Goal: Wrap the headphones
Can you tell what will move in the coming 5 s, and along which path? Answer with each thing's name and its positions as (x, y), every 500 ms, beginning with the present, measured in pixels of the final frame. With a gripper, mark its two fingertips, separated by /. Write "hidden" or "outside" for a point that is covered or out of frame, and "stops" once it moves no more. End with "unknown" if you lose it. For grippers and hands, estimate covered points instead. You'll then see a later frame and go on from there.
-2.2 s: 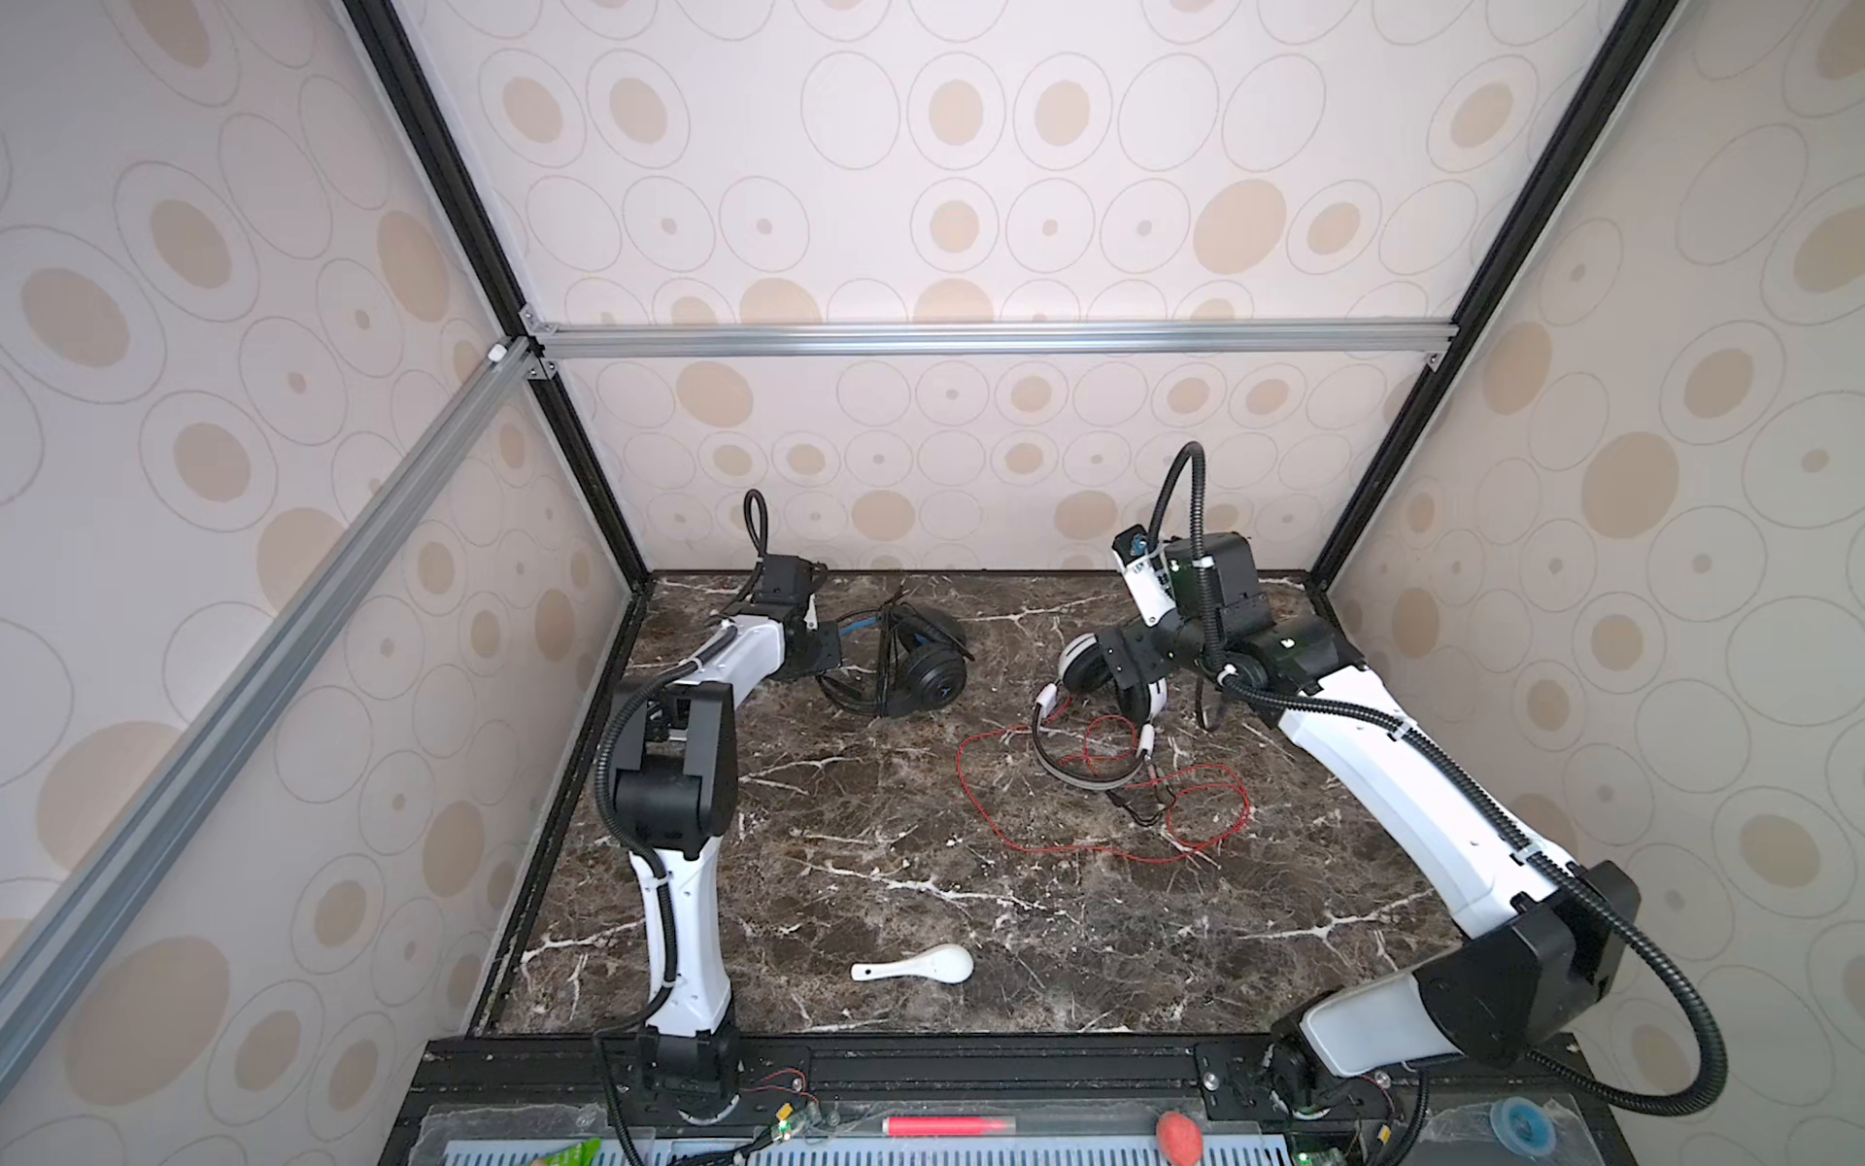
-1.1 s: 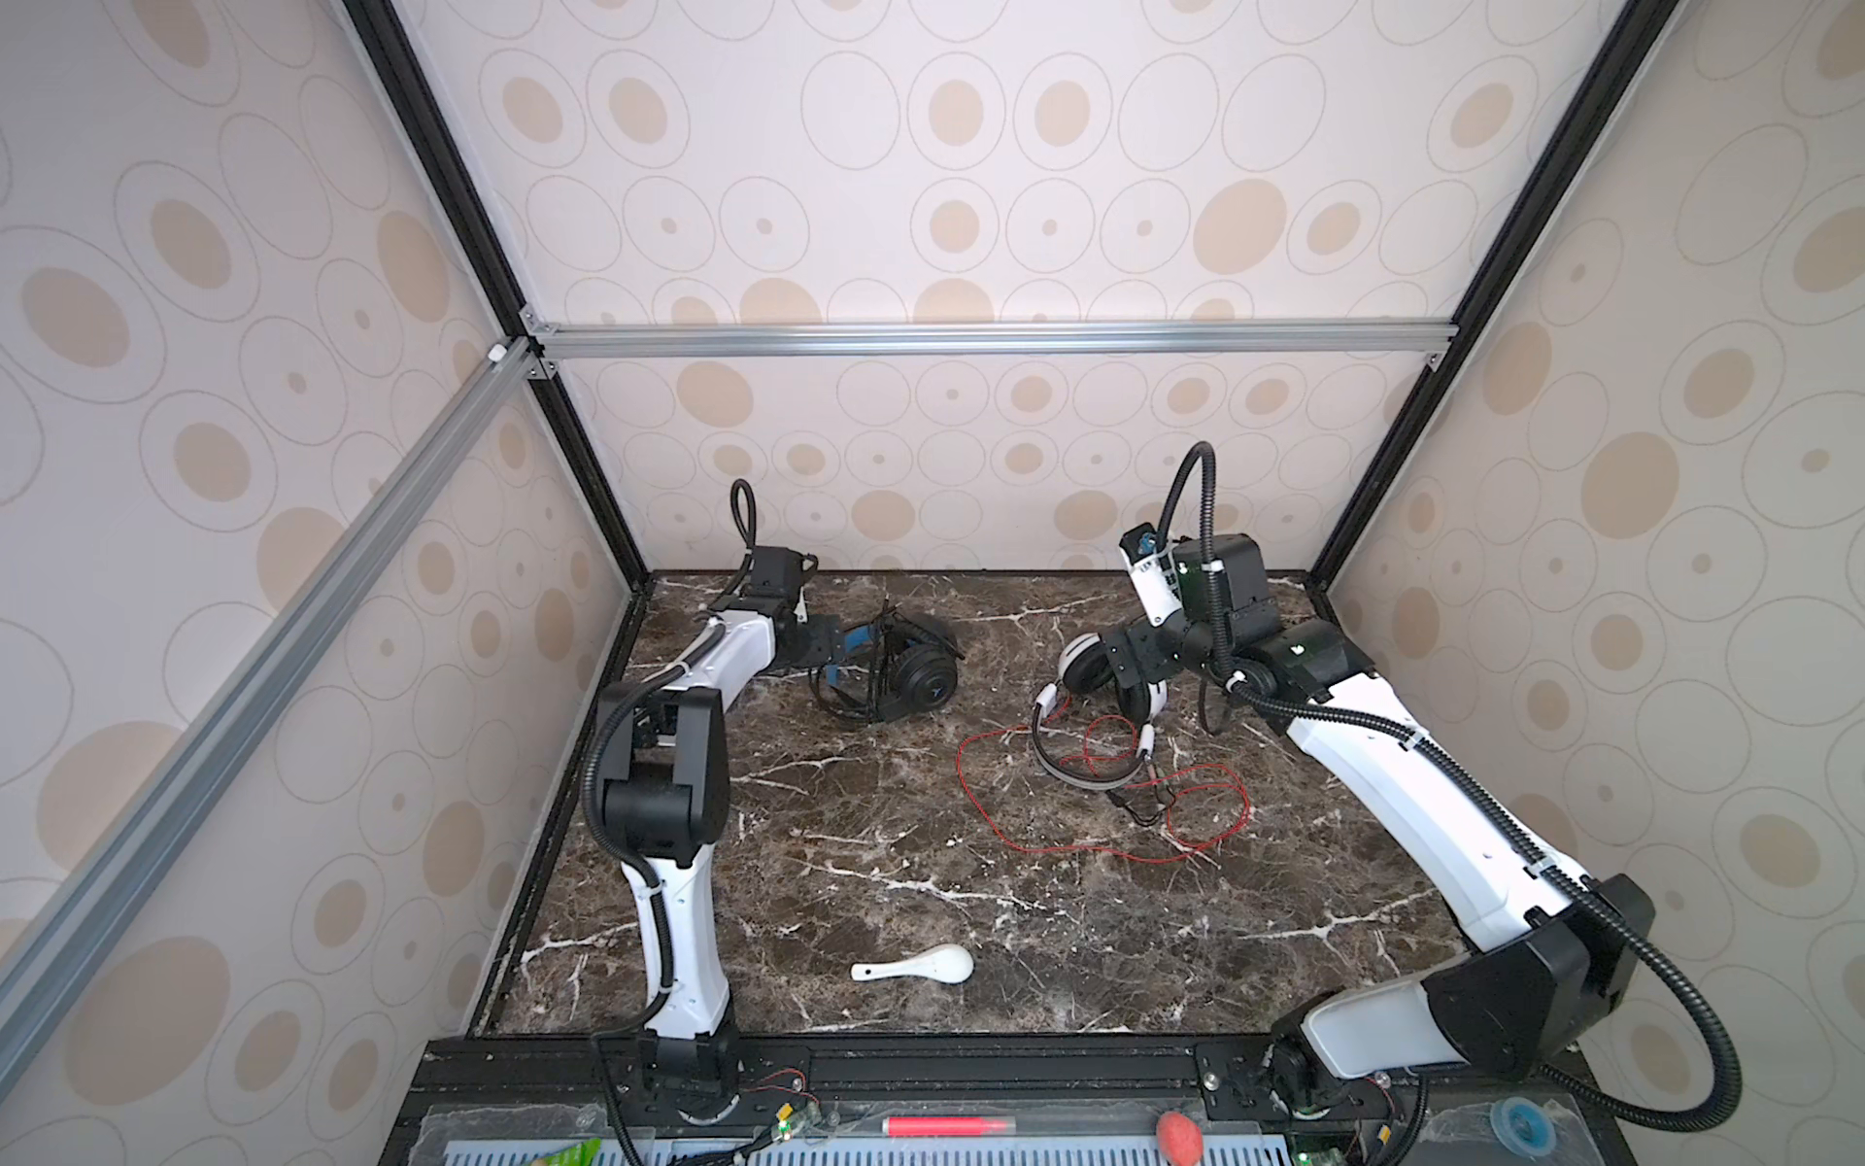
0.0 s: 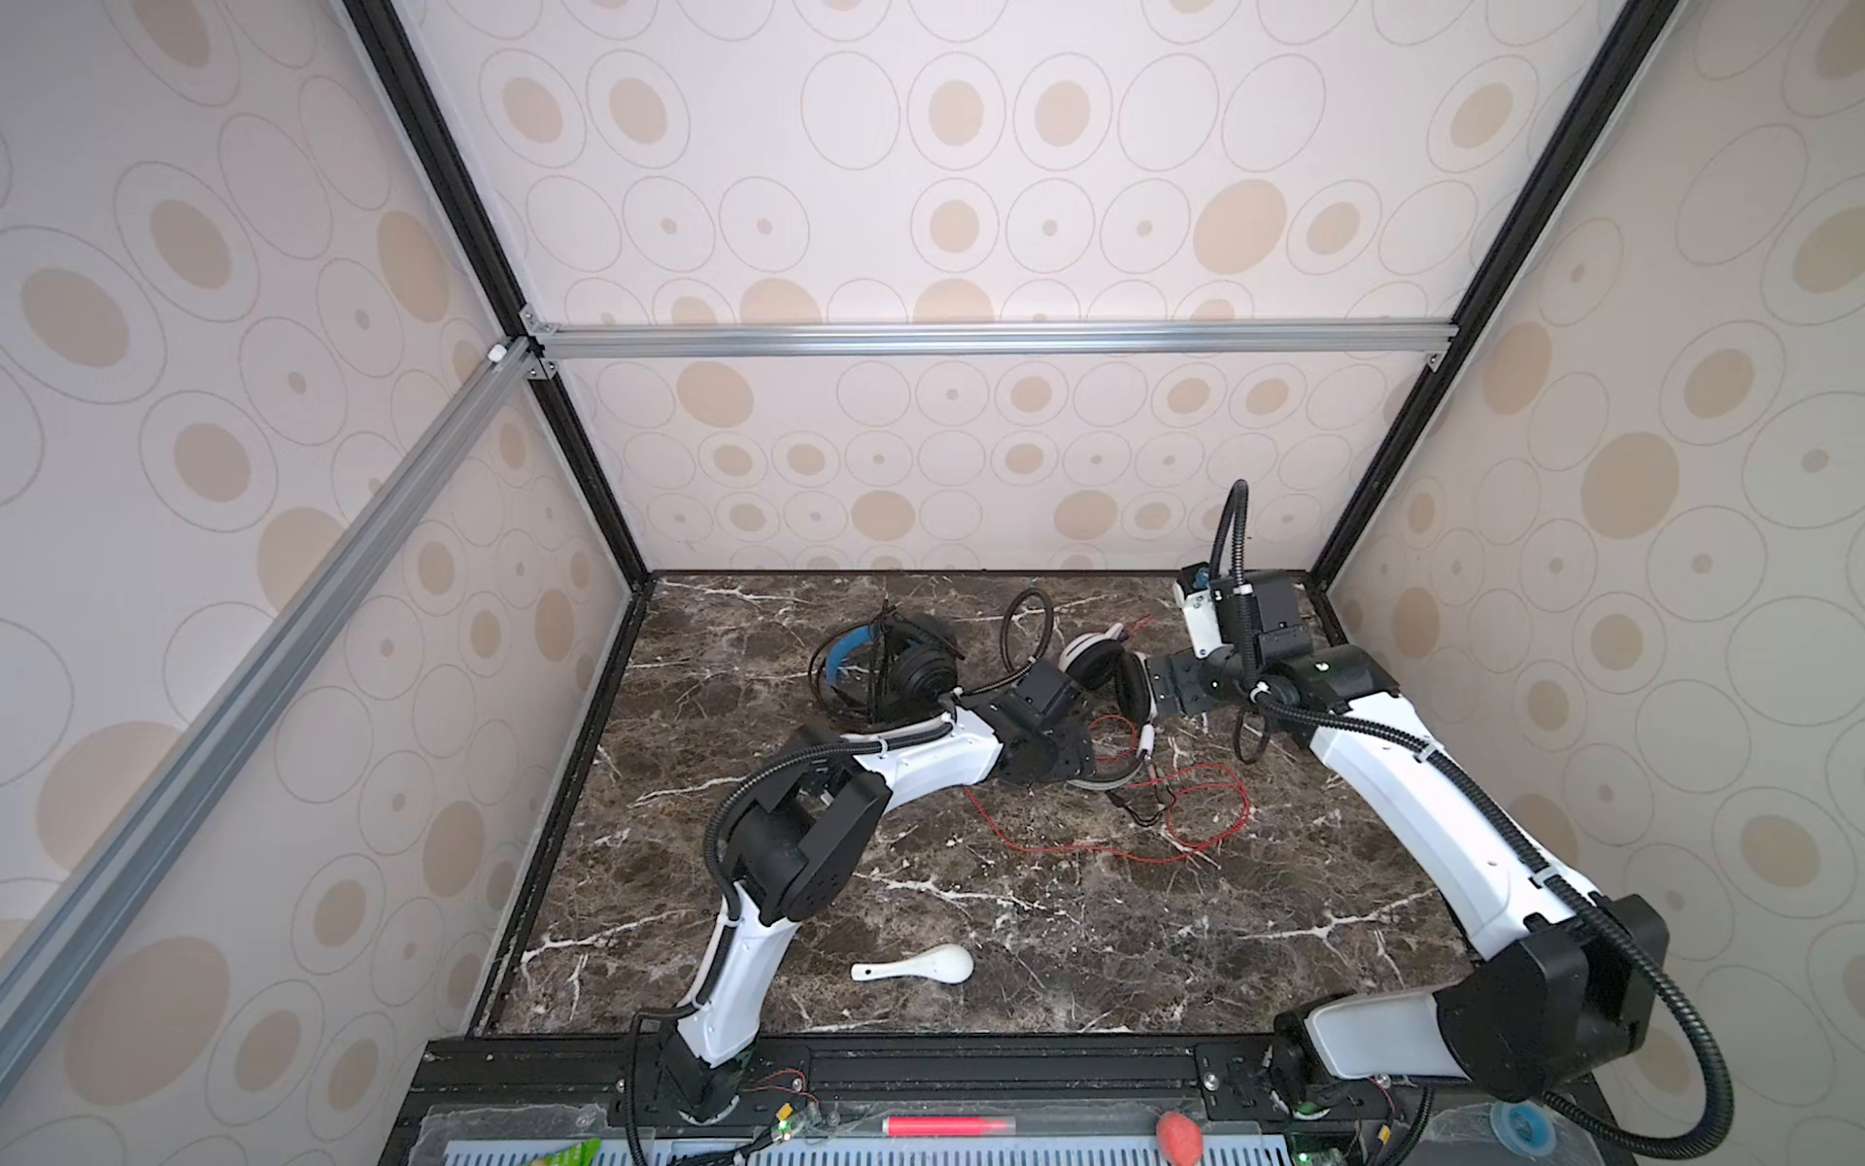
white headphones: (1096, 705) (1117, 736) (1134, 763) (1137, 772) (1137, 772) (1137, 772) (1093, 697) (1020, 577) (968, 598) (970, 542) (938, 522)
red headphone cable: (1119, 793) (1127, 804) (1135, 821) (1139, 851) (1139, 851) (1139, 851) (1131, 839) (1116, 819) (1110, 819) stops
left gripper: (1087, 755)/(1072, 775) (1082, 755)/(1066, 775) (1078, 755)/(1059, 775) (1075, 756)/(1055, 772) (1075, 757)/(1055, 772) (1075, 754)/(1054, 768) (1018, 682)/(996, 697) (924, 571)/(903, 586) (874, 586)/(857, 598) (863, 536)/(845, 548) (825, 510)/(807, 522)
right gripper: (1169, 668)/(1177, 705) (1161, 674)/(1171, 714) (1154, 679)/(1166, 720) (1154, 676)/(1166, 720) (1155, 677)/(1167, 721) (1161, 682)/(1173, 727) (1147, 683)/(1166, 732) (1122, 670)/(1148, 723) (1078, 668)/(1113, 717) (1064, 697)/(1099, 737) (1064, 682)/(1096, 723)

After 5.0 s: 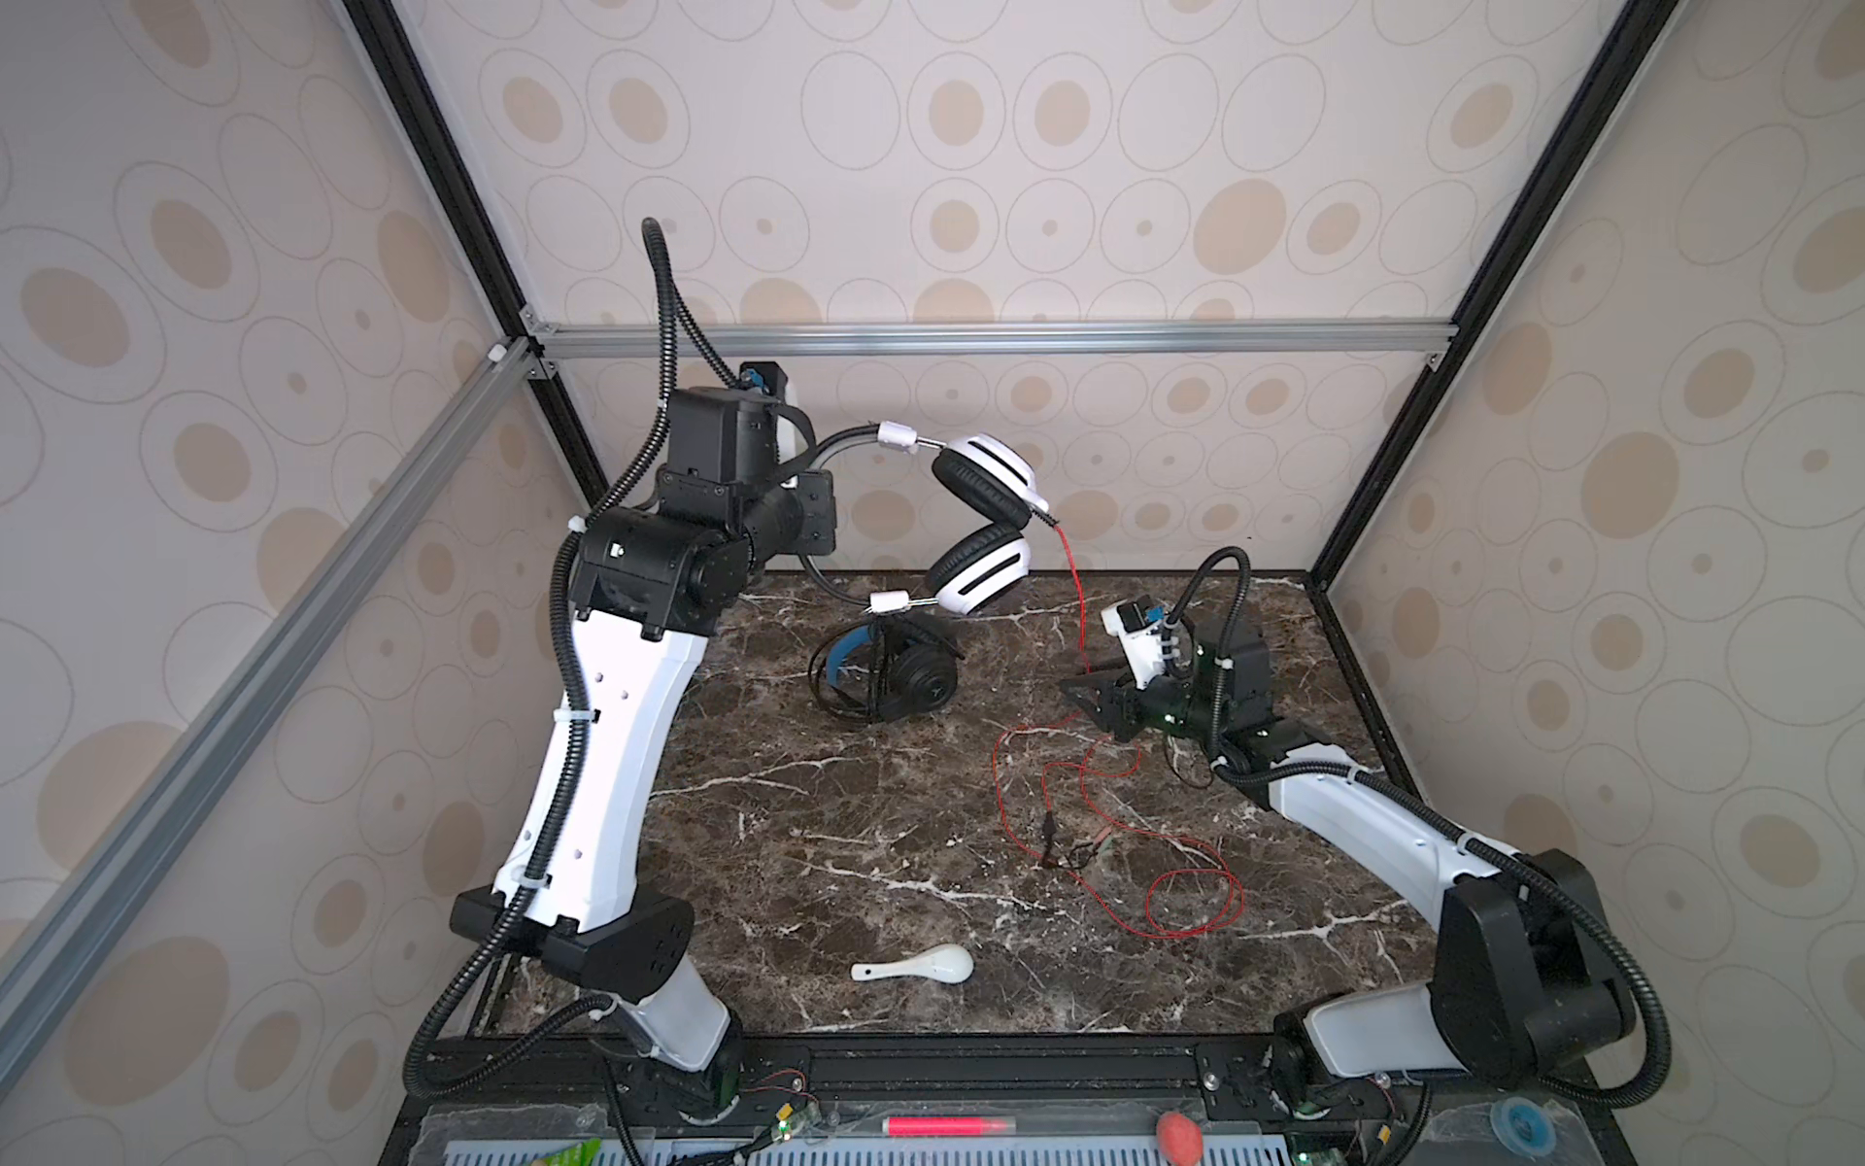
white headphones: (938, 522) (918, 519) (962, 618) (1000, 697) (1017, 700) (1036, 674) (1049, 632) (1057, 576) (1060, 535) (1053, 513) (1049, 496)
red headphone cable: (1107, 805) (1107, 805) (1116, 814) (1122, 821) (1125, 816) (1128, 818) (1133, 814) (1133, 796) (1129, 778) stops
left gripper: (825, 510)/(807, 522) (810, 513)/(793, 525) (851, 592)/(836, 606) (885, 655)/(874, 670) (895, 653)/(886, 670) (917, 620)/(908, 639) (932, 566)/(922, 587) (939, 514)/(929, 534) (939, 486)/(931, 506) (930, 472)/(921, 492) (925, 461)/(917, 482)
right gripper: (1064, 682)/(1096, 723) (1096, 685)/(1104, 700) (1055, 641)/(1064, 654) (1026, 603)/(1034, 615) (1040, 589)/(1049, 600) (1071, 569)/(1080, 581) (1090, 585)/(1097, 596) (1064, 625)/(1071, 637) (1022, 645)/(1030, 657) (1020, 643)/(1029, 655) (1021, 658)/(1030, 670)

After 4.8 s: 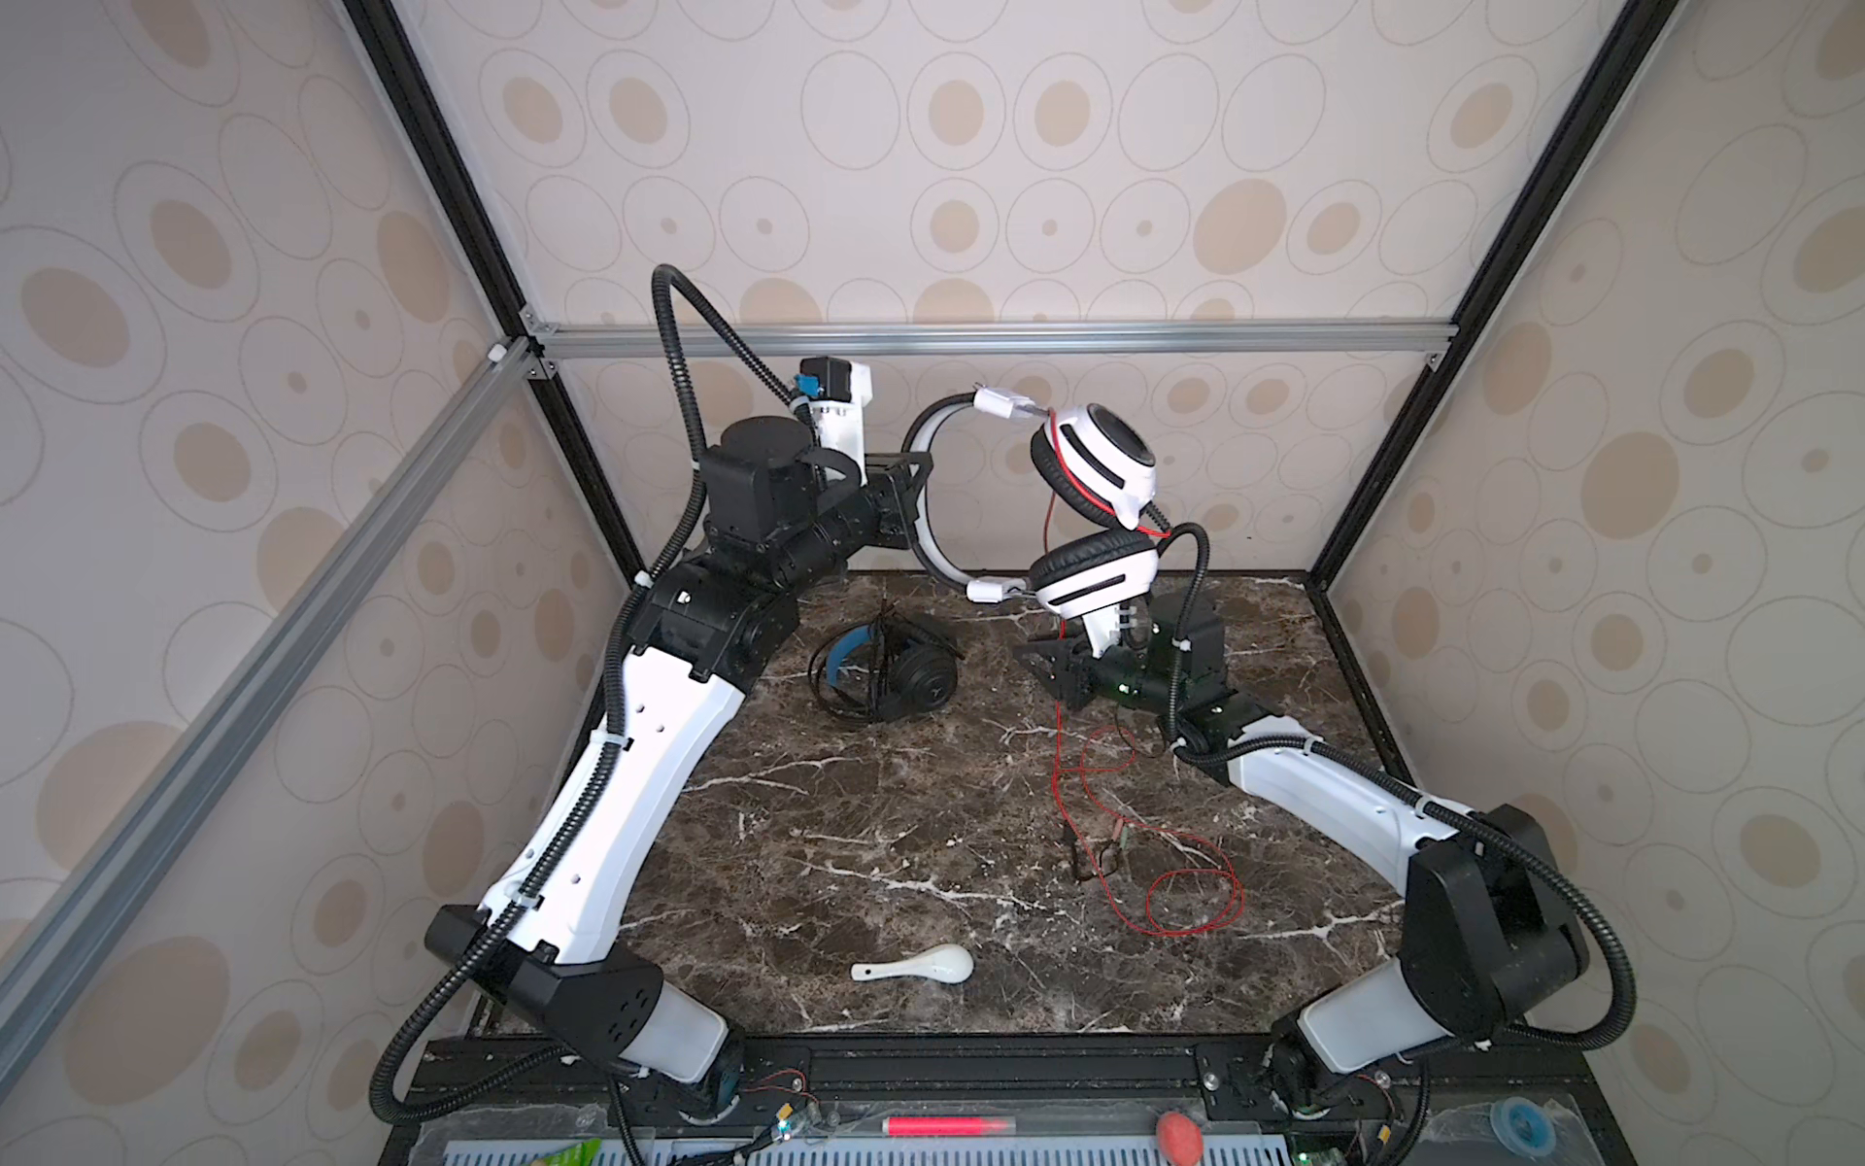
white headphones: (1049, 504) (1049, 484) (1026, 458) (1003, 466) (989, 496) (976, 525) (969, 578) (974, 638) (980, 693) (989, 720) (999, 726)
left gripper: (927, 466)/(918, 487) (922, 454)/(915, 474) (898, 458)/(895, 481) (886, 485)/(882, 508) (887, 508)/(880, 527) (889, 531)/(877, 545) (896, 579)/(882, 594) (891, 628)/(876, 643) (885, 660)/(874, 676) (891, 670)/(880, 688) (898, 670)/(886, 688)
right gripper: (1020, 650)/(1029, 662) (1022, 671)/(1031, 682) (1032, 694)/(1041, 705) (1035, 718)/(1043, 729) (1035, 720)/(1043, 730) (1035, 723)/(1043, 732) (1032, 708)/(1041, 717) (1029, 689)/(1038, 698) (1023, 663)/(1032, 672) (1027, 647)/(1036, 657) (1046, 633)/(1055, 644)

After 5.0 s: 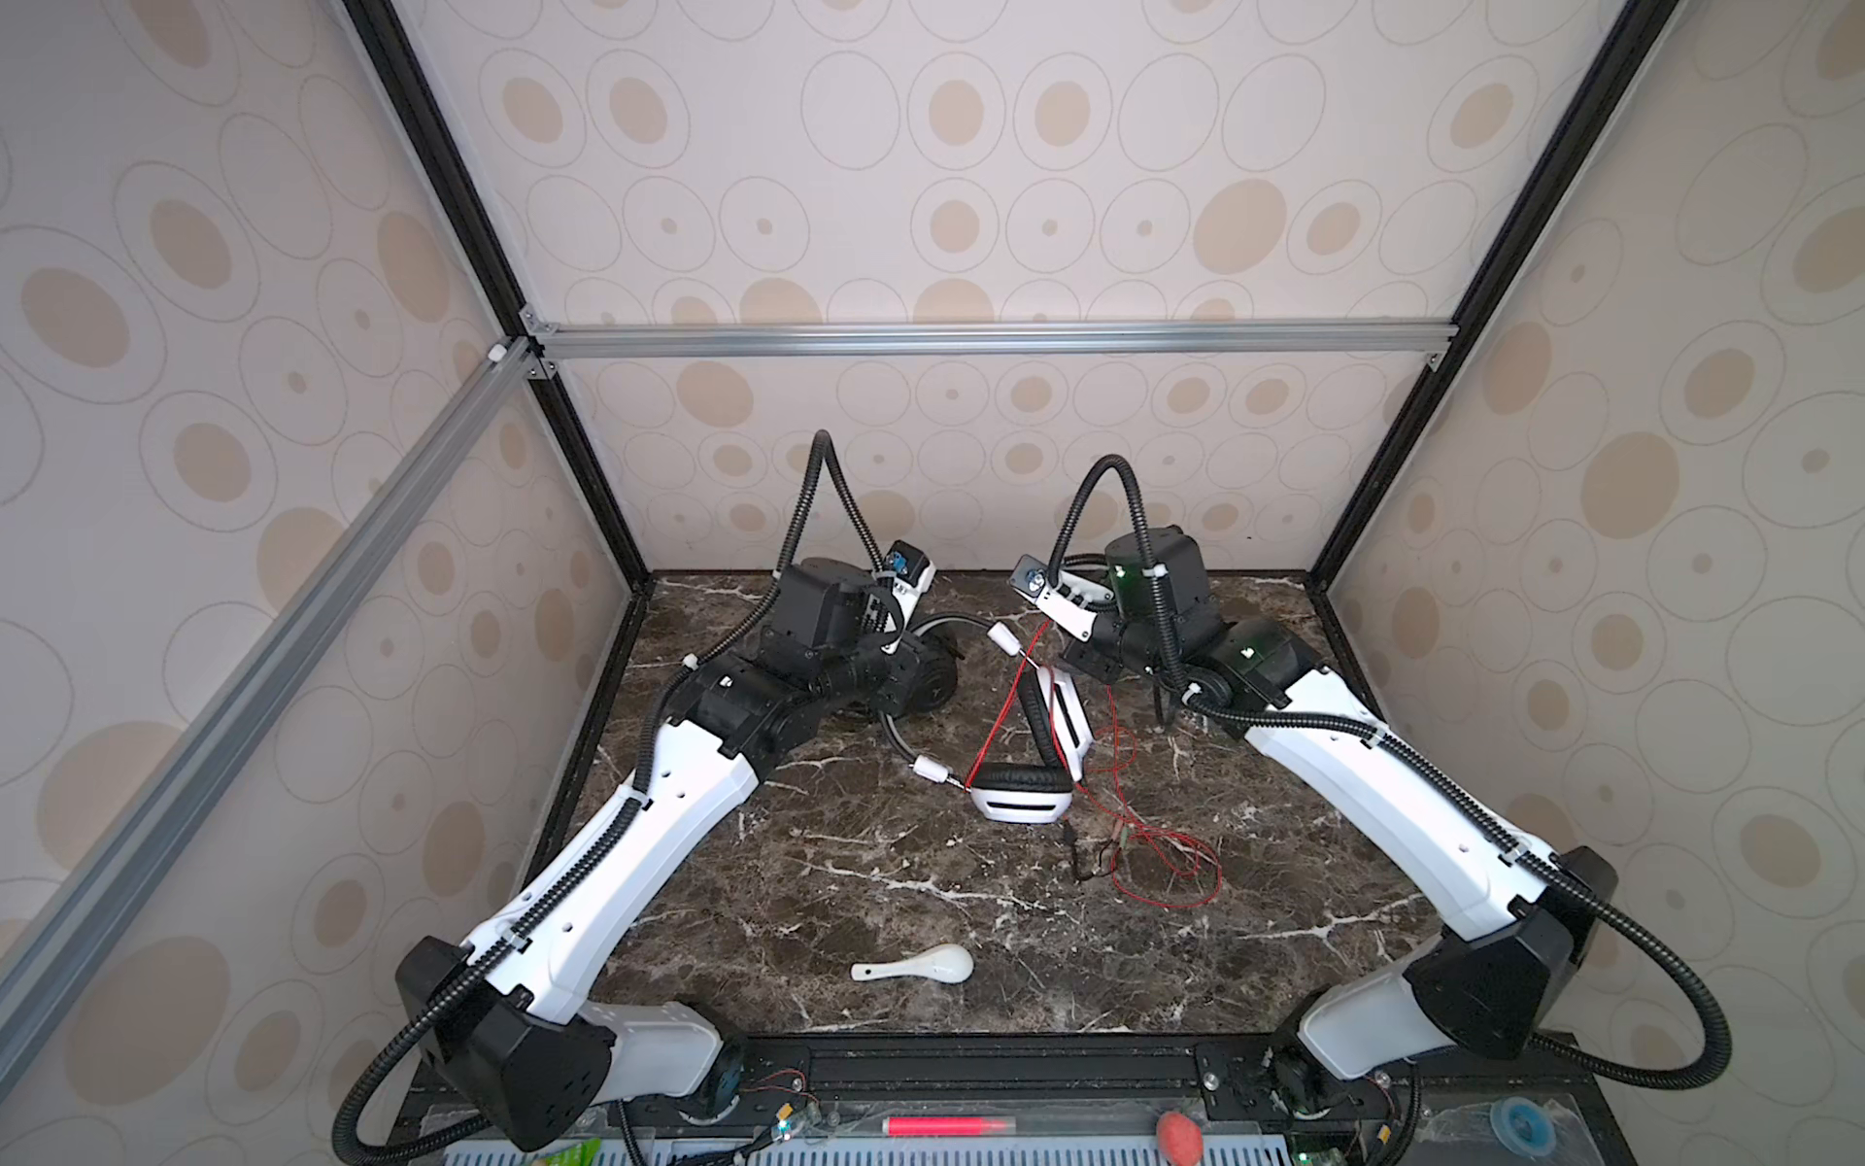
white headphones: (999, 726) (1017, 705) (1055, 647) (1072, 603) (1084, 586) (1084, 554) (1085, 539) (1080, 531) (1079, 524) (1074, 515) (1067, 503)
red headphone cable: (1107, 790) (1110, 784) (1113, 758) (1119, 735) (1119, 729) (1116, 714) (1116, 707) (1115, 704) stops
left gripper: (898, 670)/(886, 688) (906, 641)/(898, 662) (944, 577)/(935, 598) (959, 525)/(950, 545) (968, 510)/(959, 531) (965, 487)/(956, 507) (963, 476)/(955, 496) (960, 471)/(952, 491) (957, 468)/(948, 488) (951, 462)/(944, 482) (944, 455)/(938, 475)
right gripper: (1046, 633)/(1055, 644) (1075, 630)/(1084, 641) (1096, 650)/(1104, 662) (1081, 673)/(1090, 685) (1052, 691)/(1061, 703) stops

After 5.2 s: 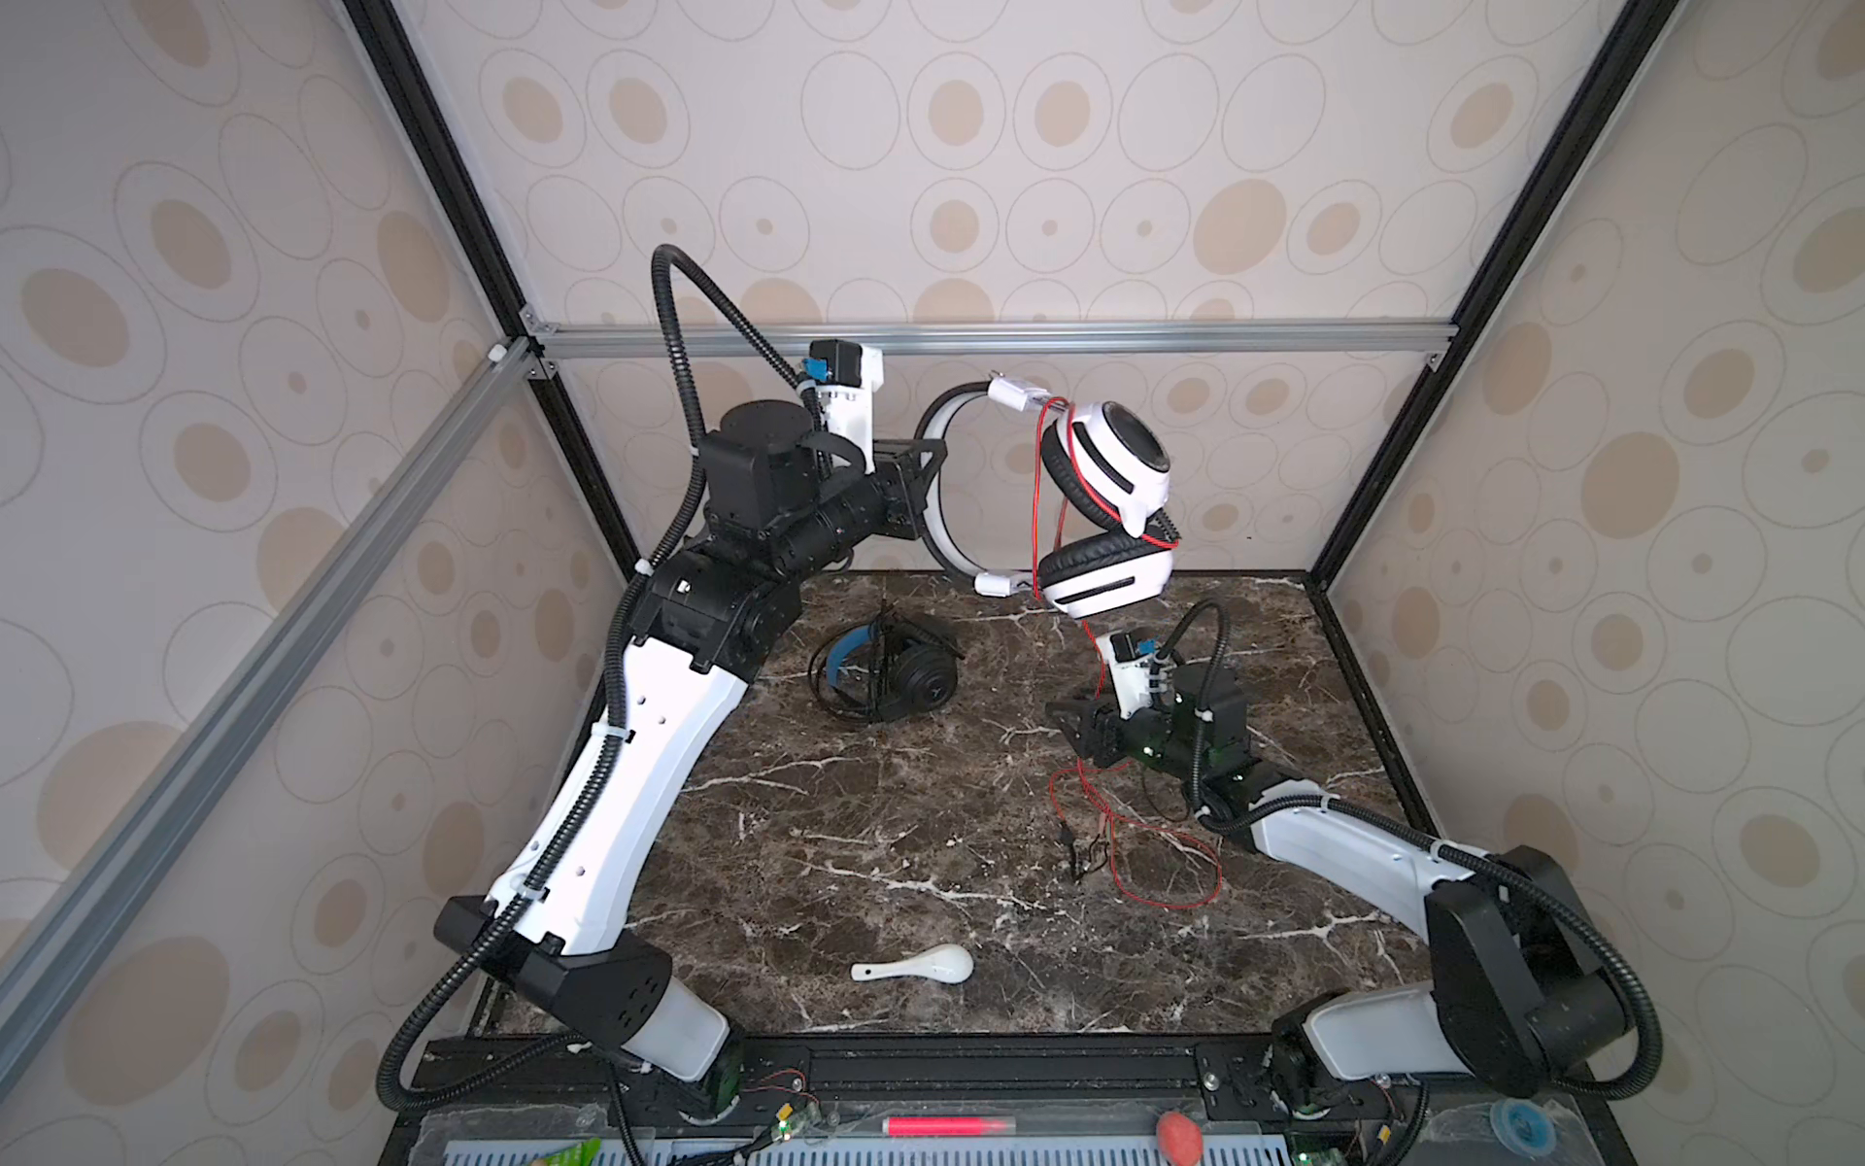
white headphones: (1064, 498) (1061, 487) (1042, 470) (998, 445) (977, 467) (956, 489) (950, 547) (954, 628) (959, 708) (985, 723) (1000, 703)
red headphone cable: (1110, 688) (1109, 683) (1102, 673) (1087, 661) (1071, 675) (1055, 688) (1046, 707) (1042, 730) (1037, 752) (1043, 746) (1049, 729)
left gripper: (941, 452)/(935, 472) (941, 451)/(933, 472) (918, 449)/(913, 470) (873, 455)/(870, 477) (868, 483)/(861, 502) (862, 511)/(852, 526) (862, 557)/(851, 572) (867, 617)/(855, 631) (871, 676)/(860, 691) (886, 673)/(877, 691) (897, 648)/(888, 667)
right gripper: (1052, 705)/(1061, 717) (1059, 708)/(1068, 720) (1067, 710)/(1076, 721) (1080, 720)/(1089, 731) (1074, 746)/(1083, 758) (1069, 773)/(1078, 785) (1051, 746)/(1061, 757) (1025, 682)/(1036, 692) (999, 618)/(1011, 627) (1026, 600)/(1035, 612) (1050, 586)/(1059, 598)

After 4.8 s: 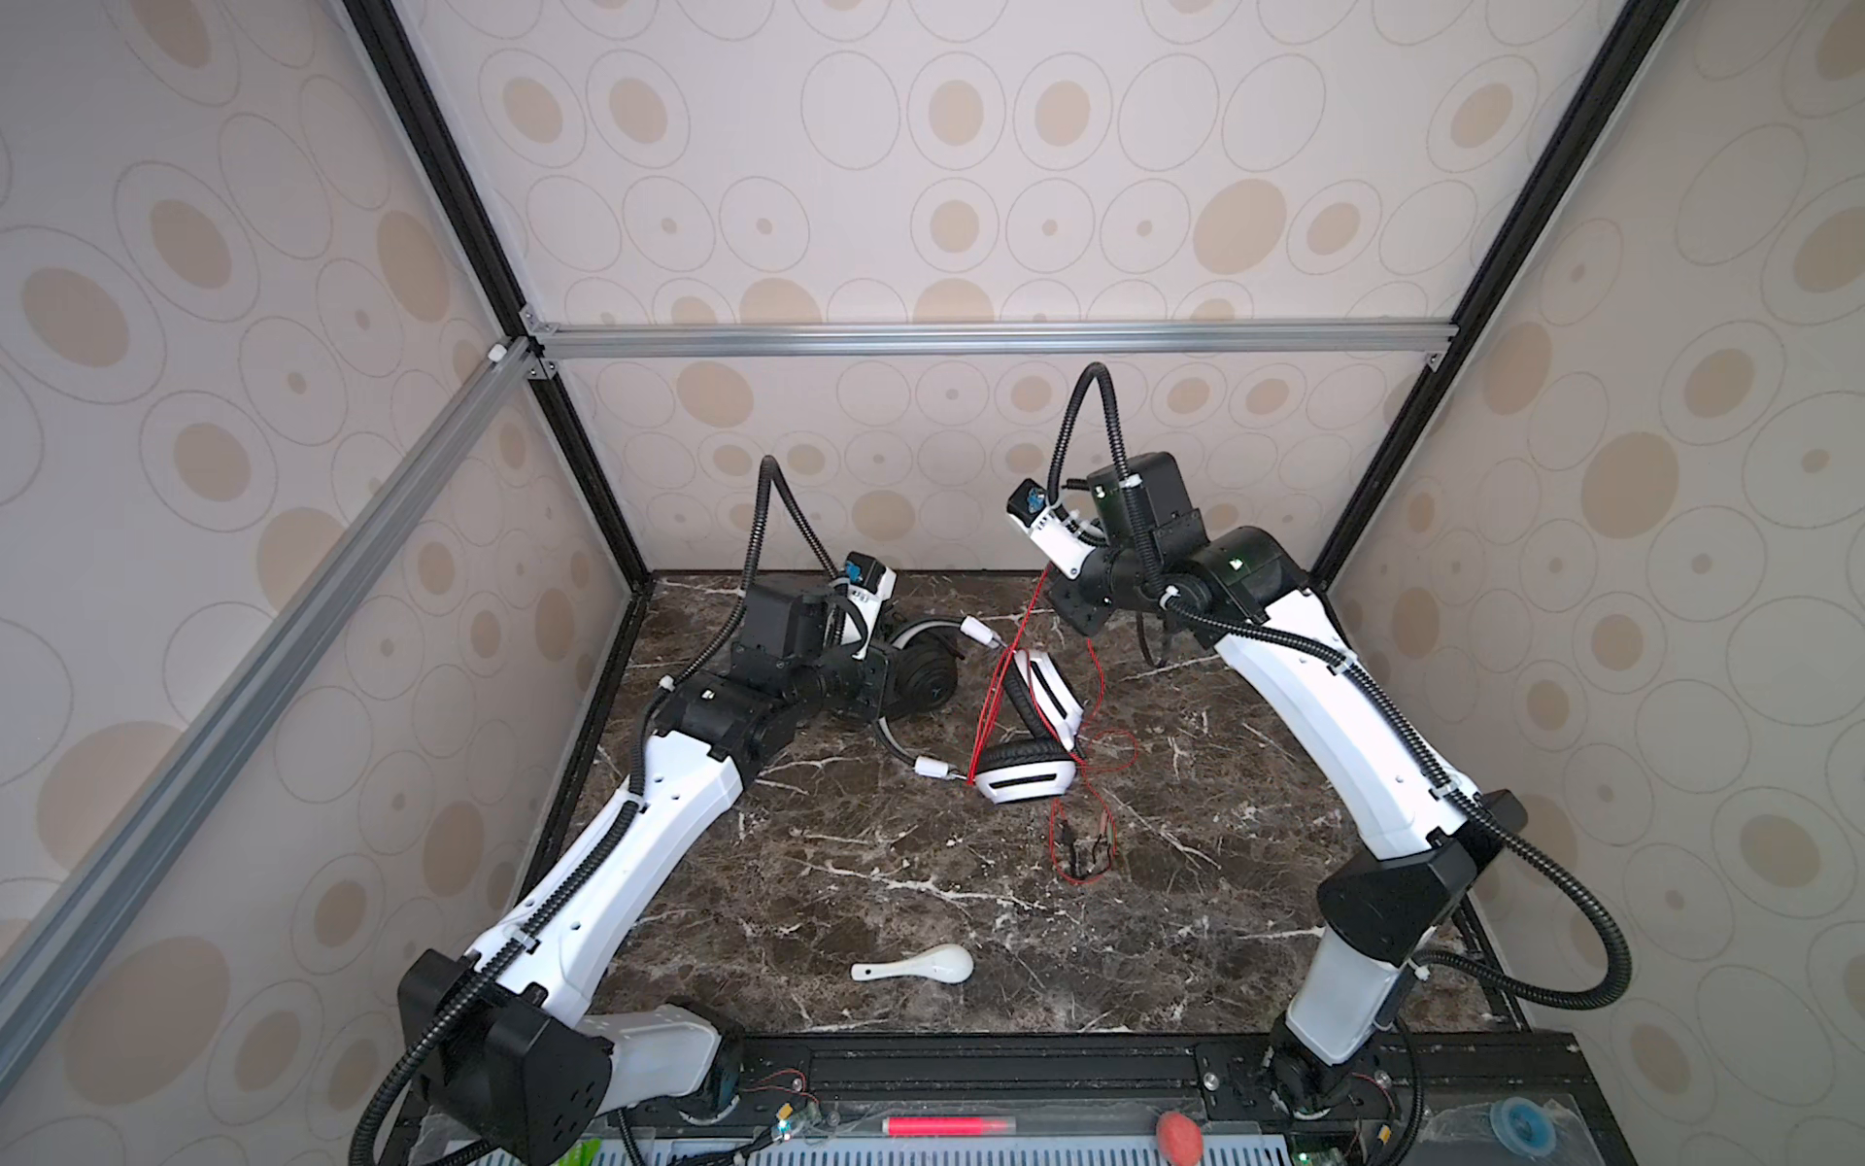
white headphones: (994, 714) (1010, 687) (1025, 644) (1037, 603) (1049, 571) (1061, 559) (1052, 503) (1031, 459) (1001, 447) (975, 494) (978, 569)
red headphone cable: (1049, 732) (1049, 726) (1057, 699) (1060, 659) (1064, 630) (1066, 617) (1068, 588) (1056, 566) (1022, 560) (1012, 591) (1035, 668)
left gripper: (895, 665)/(886, 682) (900, 624)/(891, 644) (920, 569)/(911, 590) (929, 525)/(920, 545) (938, 493)/(930, 513) (948, 483)/(937, 503) (928, 451)/(920, 473) (904, 437)/(899, 461) (884, 459)/(881, 482) (886, 512)/(878, 531) (914, 576)/(901, 592)
right gripper: (1043, 586)/(1052, 598) (1060, 586)/(1068, 598) (1077, 605)/(1086, 617) (1073, 636)/(1082, 648) (1061, 659)/(1069, 670) (1053, 659)/(1062, 670) (1045, 665)/(1054, 677) (1042, 690)/(1051, 701) (1046, 737)/(1055, 749) stops

